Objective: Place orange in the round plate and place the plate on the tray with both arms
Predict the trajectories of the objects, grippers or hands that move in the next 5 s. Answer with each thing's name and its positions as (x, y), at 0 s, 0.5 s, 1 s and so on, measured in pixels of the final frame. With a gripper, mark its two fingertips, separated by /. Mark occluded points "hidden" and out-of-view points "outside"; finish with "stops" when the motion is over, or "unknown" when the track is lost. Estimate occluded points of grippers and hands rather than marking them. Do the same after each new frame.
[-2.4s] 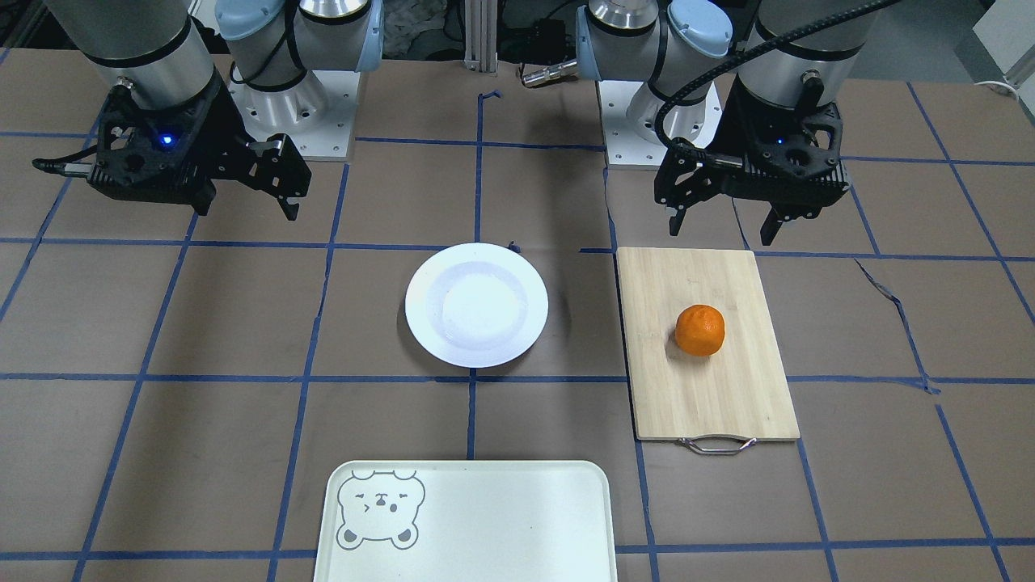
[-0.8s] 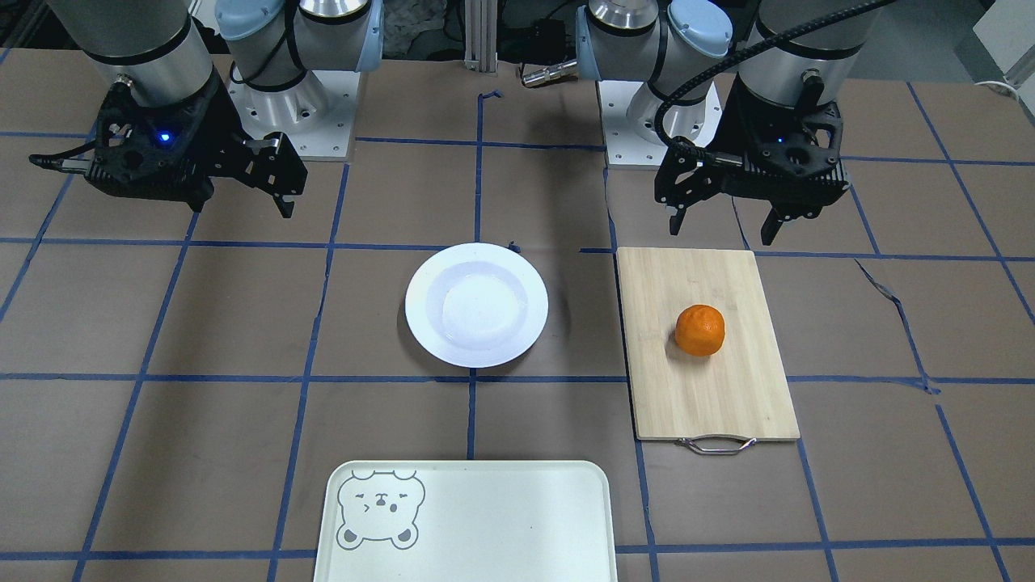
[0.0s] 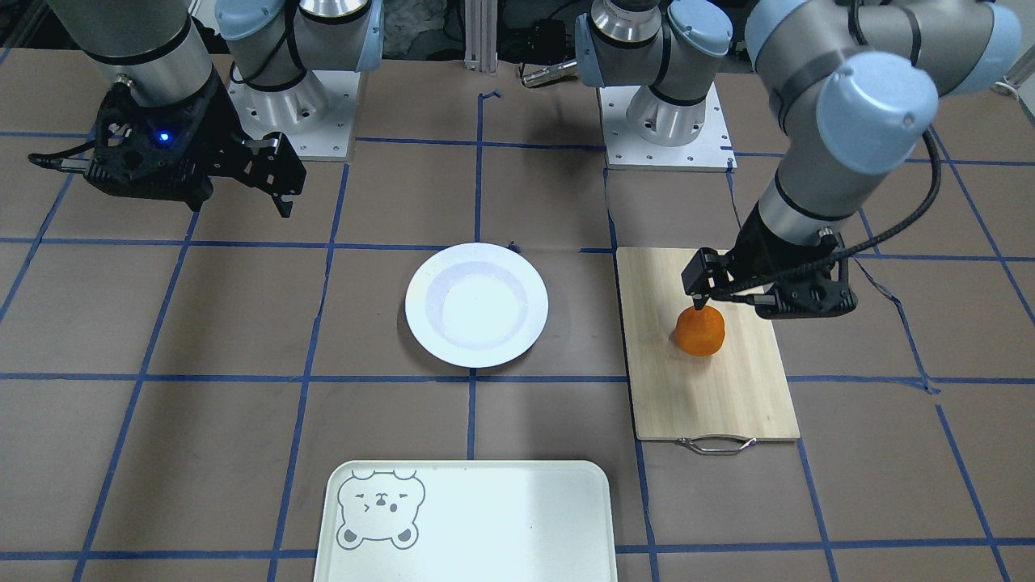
orange: (700, 330) (699, 331) (697, 333) (680, 329) (559, 300) (491, 285) (473, 287) stops
robot's left gripper: (767, 299)/(698, 302) (734, 324)/(677, 329) (721, 333)/(671, 332) (705, 326)/(661, 325) (584, 302)/(541, 308) (504, 274)/(462, 282) (496, 292)/(455, 299) (502, 290)/(446, 298) (544, 243)/(476, 248) (603, 204)/(525, 208) (687, 210)/(608, 206)
robot's right gripper: (286, 212)/(204, 206) (286, 212)/(204, 206) (286, 212)/(204, 206) (285, 212)/(204, 206) (285, 212)/(203, 207) (283, 213)/(202, 207) (280, 215)/(198, 209) (258, 220)/(174, 211) (272, 245)/(195, 239) (331, 304)/(267, 306) (397, 346)/(348, 355)

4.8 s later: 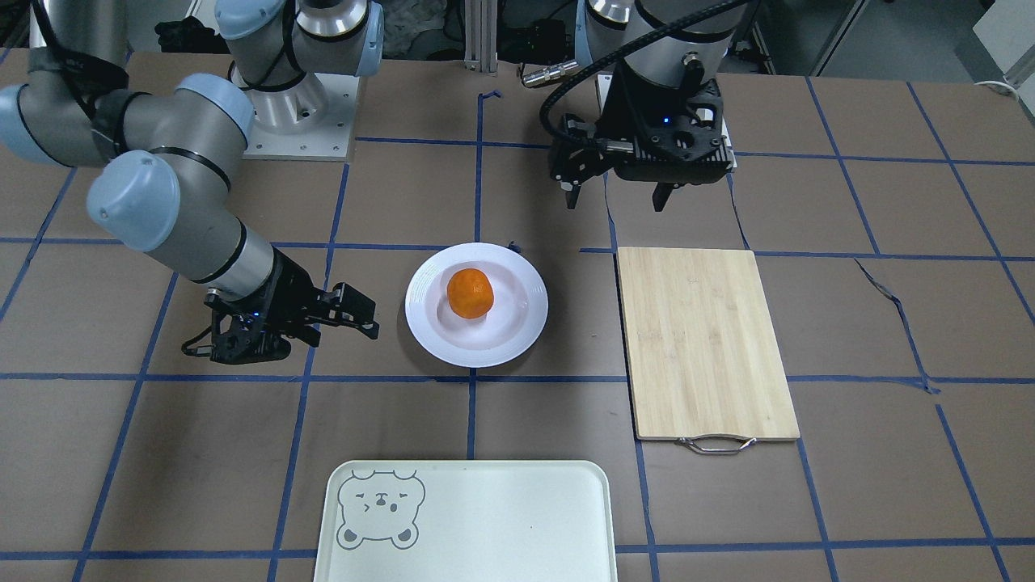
orange: (471, 293) (471, 293) (471, 293) (478, 295) (488, 298) (504, 337) (517, 347) (498, 401) (472, 471) (472, 504) (472, 509)
white round plate: (475, 304) (475, 304) (475, 304) (478, 307) (483, 311) (489, 329) (490, 351) (476, 419) (459, 495) (461, 518) (461, 522)
robot's left gripper: (654, 206)/(575, 204) (711, 223)/(632, 220) (726, 213)/(647, 213) stops
robot's right gripper: (375, 334)/(321, 341) (431, 351)/(384, 363) (452, 339)/(408, 352) (464, 331)/(424, 343) (457, 335)/(438, 340) (450, 345)/(446, 347) (451, 368)/(447, 370) (417, 429)/(413, 431) (410, 522)/(406, 523) (414, 551)/(410, 552) (415, 552)/(412, 553)

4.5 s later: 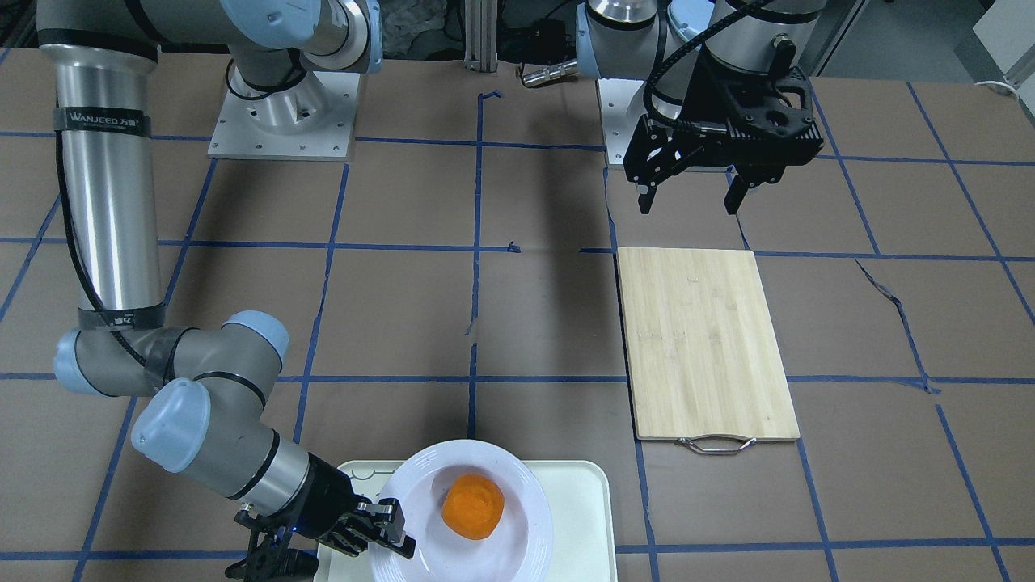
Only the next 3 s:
orange: (472, 506) (472, 509) (474, 518) (475, 528) (477, 538) (475, 529) (473, 516)
robot's right gripper: (414, 551)/(411, 552) (415, 552)/(412, 553) (416, 556)/(394, 561) (395, 555)/(337, 564) (347, 465)/(280, 464) (294, 308)/(215, 305) (283, 243)/(202, 238)

